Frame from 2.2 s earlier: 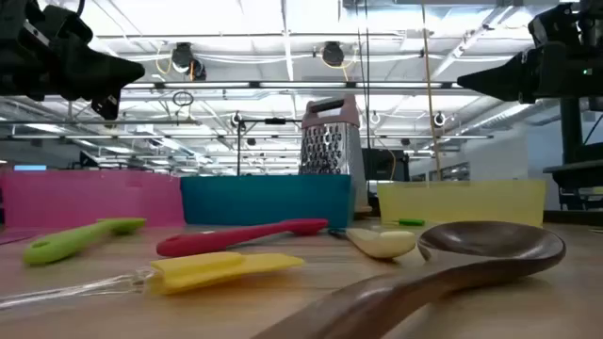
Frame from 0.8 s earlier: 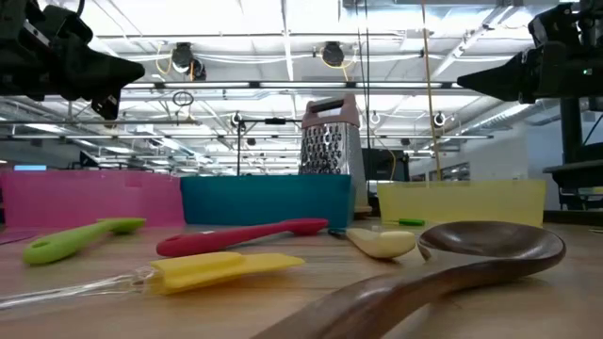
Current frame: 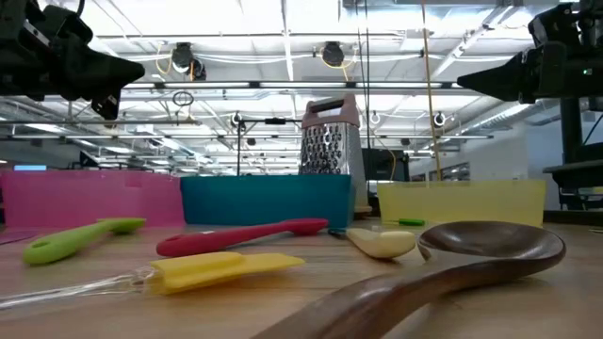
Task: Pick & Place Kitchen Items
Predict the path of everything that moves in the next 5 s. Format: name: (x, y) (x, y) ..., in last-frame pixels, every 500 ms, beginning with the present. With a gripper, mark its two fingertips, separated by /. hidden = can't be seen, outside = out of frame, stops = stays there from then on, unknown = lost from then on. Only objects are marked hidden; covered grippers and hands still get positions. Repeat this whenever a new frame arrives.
robot's right gripper: (460, 87)/(460, 87) (460, 87)/(460, 87) (460, 87)/(460, 87) (460, 87)/(460, 87) (459, 87)/(459, 87) (460, 87)/(460, 87) (460, 87)/(460, 87) (460, 87)/(460, 87) (460, 87)/(460, 87) (460, 83)/(460, 83) (463, 61)/(463, 61)

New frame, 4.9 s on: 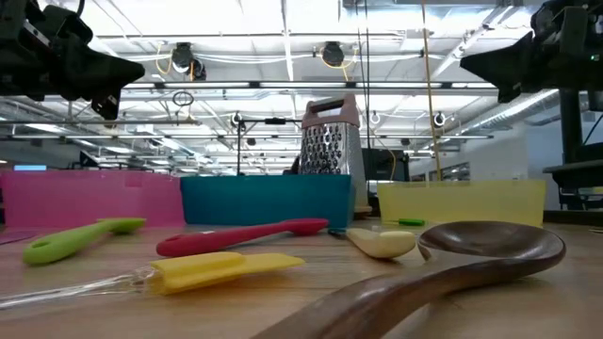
robot's left gripper: (143, 71)/(141, 69) (142, 53)/(141, 50) (144, 40)/(142, 38) (142, 25)/(140, 22) outside (218, 23)/(218, 19) (170, 122)/(171, 118) (107, 145)/(110, 141) (144, 13)/(144, 12) (81, 116)/(83, 115) (80, 152)/(94, 144)
robot's right gripper: (462, 68)/(462, 68) (477, 15)/(477, 15) (480, 6)/(465, 23) outside (386, 52)/(378, 67) (383, 45)/(374, 55) (367, 65)/(362, 66) (360, 60)/(354, 61) stops

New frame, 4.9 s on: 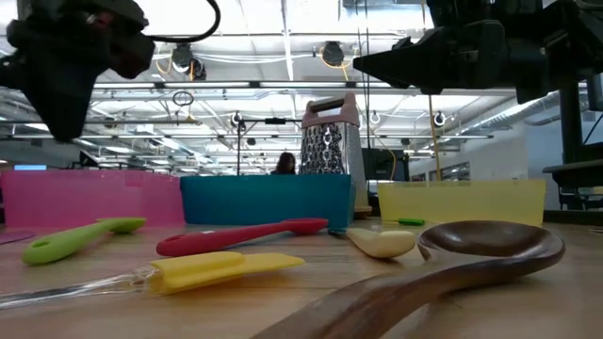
green silicone spoon: (83, 238) (83, 238) (83, 238) (77, 238) (132, 164) (111, 103) hidden hidden hidden hidden hidden
robot's left gripper: (66, 145)/(73, 140) (89, 196)/(118, 183) (91, 248)/(124, 234) (85, 258)/(93, 256) (184, 162)/(186, 161) (138, 108)/(138, 108) (131, 146)/(132, 146) (104, 203)/(106, 204) (105, 213)/(112, 215) (99, 185)/(108, 187) (216, 109)/(221, 104)

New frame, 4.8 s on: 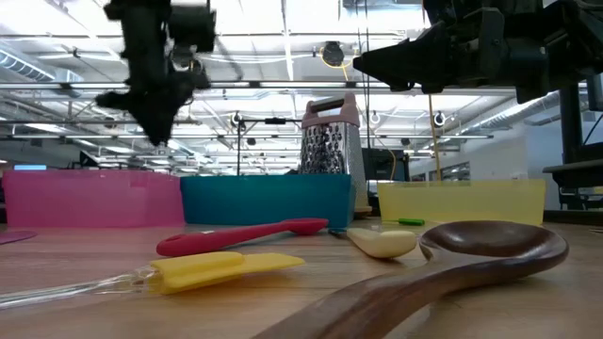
red silicone spoon: (241, 235) (241, 235) (241, 235) (241, 235) (241, 235) (236, 234) (227, 200) (204, 136) (158, 101) hidden hidden
robot's left gripper: (157, 148)/(164, 146) (279, 36)/(282, 26) (325, 100)/(330, 93) (305, 173)/(312, 169) (269, 193)/(285, 189) (266, 236)/(284, 235) (268, 235)/(269, 235) (226, 105)/(227, 105) (173, 122)/(174, 122) (137, 190)/(138, 191) (121, 215)/(124, 216)
robot's right gripper: (363, 57)/(356, 62) (363, 57)/(356, 62) (363, 54)/(355, 59) (363, 59)/(356, 64) (364, 61)/(356, 68) (364, 61)/(357, 71) (365, 72)/(359, 84) (366, 78)/(360, 91) stops

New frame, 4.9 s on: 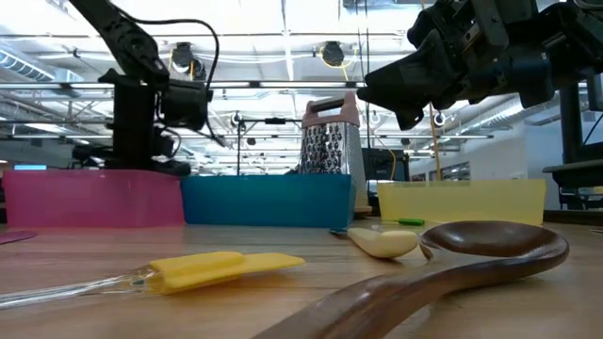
dark wooden spoon: (415, 284) (415, 284) (415, 284) (415, 284) (415, 284) (417, 284) (419, 284) (412, 273) (369, 219) (325, 165) (298, 137)
robot's left gripper: (126, 210)/(129, 211) (133, 218)/(138, 219) (130, 213)/(140, 214) (152, 162)/(160, 161) (200, 103)/(204, 97) (206, 94)/(208, 88) (206, 94)/(208, 89) (205, 95)/(208, 89) (204, 95)/(207, 90) (229, 81)/(230, 71) (271, 89)/(271, 78)
robot's right gripper: (367, 79)/(360, 92) (367, 80)/(360, 92) (367, 80)/(360, 93) (373, 77)/(365, 91) outside/(382, 3) outside (398, 135)/(359, 157) (474, 252)/(388, 253) (444, 301)/(430, 299) (414, 152)/(403, 154) (322, 152)/(320, 152)

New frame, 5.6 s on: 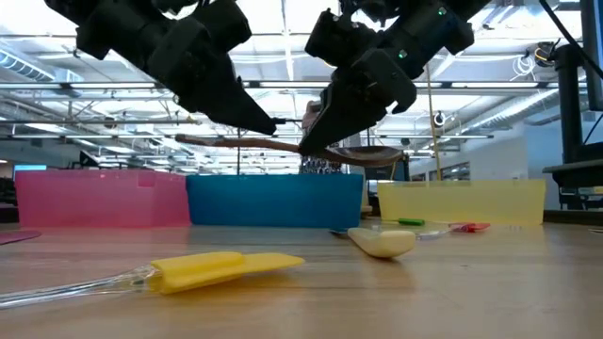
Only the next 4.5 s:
dark wooden spoon: (292, 149) (288, 147) (285, 145) (258, 134) (215, 119) (145, 118) (120, 171) hidden hidden hidden
robot's left gripper: (276, 130)/(274, 127) (276, 153)/(274, 153) (280, 147)/(280, 147) (268, 138)/(268, 137) (224, 119)/(225, 119) (154, 125)/(156, 124) (153, 187)/(157, 186) (145, 213)/(151, 212) (145, 209)/(156, 208) (177, 153)/(181, 151)
robot's right gripper: (305, 148)/(304, 148) (300, 145)/(299, 145) (298, 143)/(298, 143) (298, 115)/(296, 119) (318, 38)/(315, 50) (303, 1)/(299, 20) (301, 5)/(297, 24) (300, 9)/(296, 26) (311, 30)/(306, 45) (425, 125)/(409, 127)

